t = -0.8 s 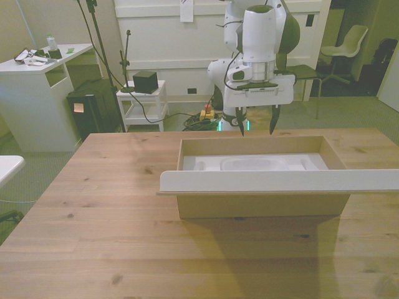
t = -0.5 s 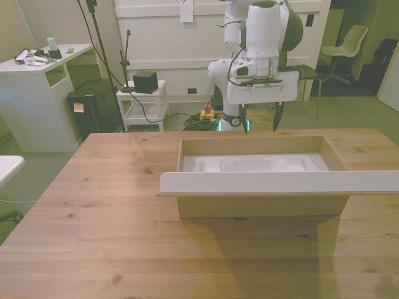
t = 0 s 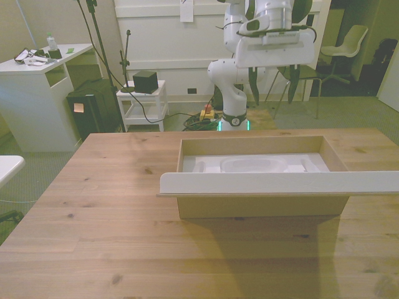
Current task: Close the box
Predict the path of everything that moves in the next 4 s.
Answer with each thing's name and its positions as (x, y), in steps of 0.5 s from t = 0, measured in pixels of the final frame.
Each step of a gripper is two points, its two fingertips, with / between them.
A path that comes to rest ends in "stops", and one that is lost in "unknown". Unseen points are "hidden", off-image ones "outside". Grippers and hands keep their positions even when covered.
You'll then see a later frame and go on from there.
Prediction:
cardboard box lid: (284, 185) (284, 186) (284, 186) (284, 186) (284, 187) (284, 187) (284, 183) (279, 161) (273, 140)
gripper: (258, 108)/(287, 106) (262, 74)/(297, 75) (268, 69)/(311, 71) (274, 84)/(329, 88) (288, 110)/(354, 114) (307, 169)/(379, 176) (286, 226)/(350, 232) (280, 182)/(340, 182) (271, 145)/(316, 142)

